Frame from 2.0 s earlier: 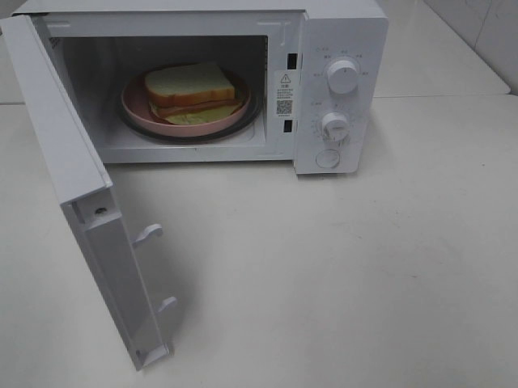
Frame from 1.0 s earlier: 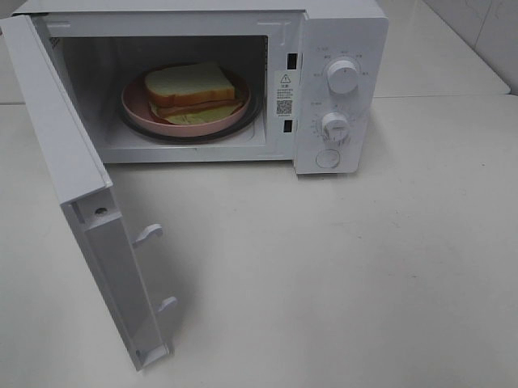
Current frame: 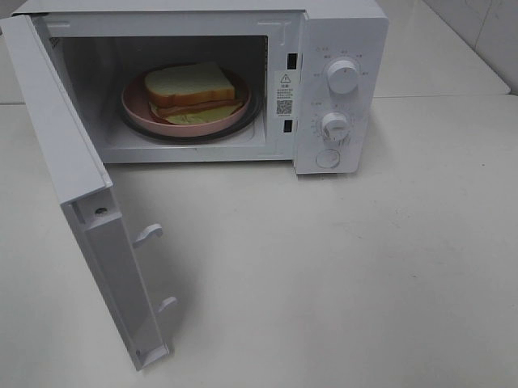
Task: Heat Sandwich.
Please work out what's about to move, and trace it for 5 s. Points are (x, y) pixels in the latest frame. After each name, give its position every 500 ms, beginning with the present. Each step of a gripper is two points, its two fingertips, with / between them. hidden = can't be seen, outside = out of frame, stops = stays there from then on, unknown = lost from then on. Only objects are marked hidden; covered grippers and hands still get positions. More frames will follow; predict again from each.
white microwave door: (81, 181) (81, 181) (81, 181) (81, 181) (81, 181) (81, 181) (81, 181) (95, 174) (115, 163) (139, 144) (161, 120)
left gripper: outside outside outside outside outside outside outside outside (58, 122)/(62, 129) (99, 119)/(104, 125) (167, 105)/(173, 110)

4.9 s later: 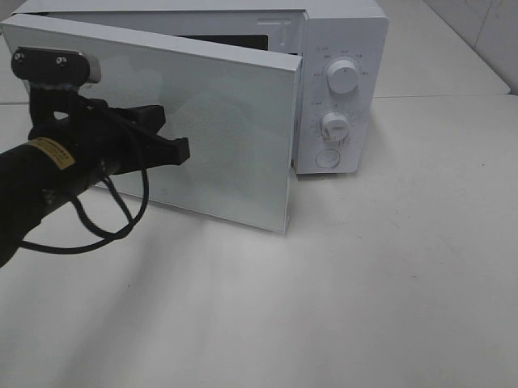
white microwave door: (159, 123) (165, 108) (167, 101) stops
left gripper: (158, 111)/(163, 116) (202, 82)/(209, 85) (234, 74)/(241, 76) (250, 73)/(257, 75) (251, 75)/(258, 77) (242, 79)/(250, 82) (232, 112)/(240, 116) (230, 186)/(259, 184) (70, 199)/(139, 194) outside outside

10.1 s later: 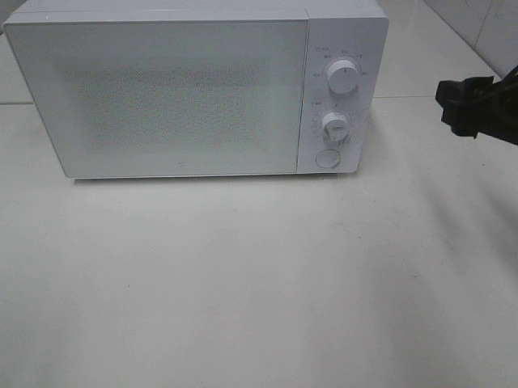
right gripper: (439, 90)/(503, 84) (404, 129)/(470, 125) (362, 148)/(425, 148) (331, 154)/(389, 156) (314, 143)/(369, 144) (308, 136)/(363, 138) (306, 132)/(361, 133) (305, 127)/(358, 129) (321, 124)/(349, 126) stops

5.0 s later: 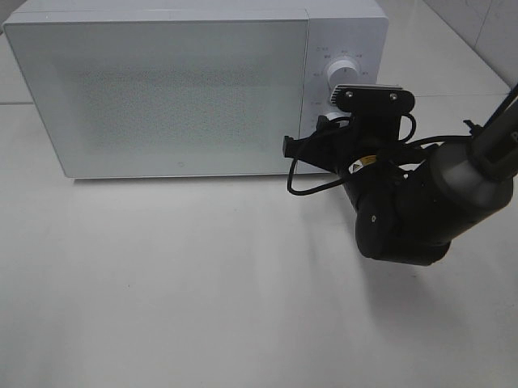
right gripper: (321, 122)/(349, 129) (325, 118)/(346, 134) (332, 114)/(339, 139) (338, 113)/(334, 140) (340, 114)/(333, 140) (340, 113)/(332, 141) (335, 105)/(327, 151) (337, 121)/(334, 176) (343, 155)/(349, 211) (344, 184)/(363, 238) (337, 208)/(366, 232)

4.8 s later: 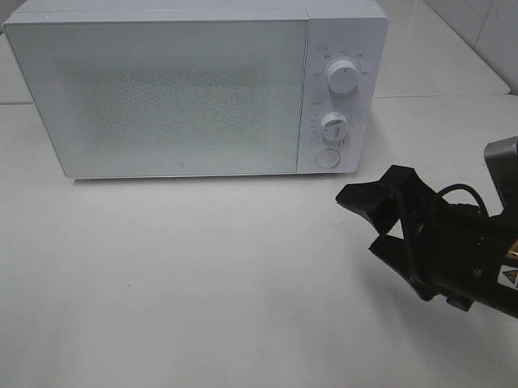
right gripper: (338, 196)/(371, 247) (335, 226)/(360, 209) (421, 265)/(436, 257) (486, 259)/(498, 255) outside outside outside outside outside (515, 70)/(507, 23) (465, 102)/(464, 57)

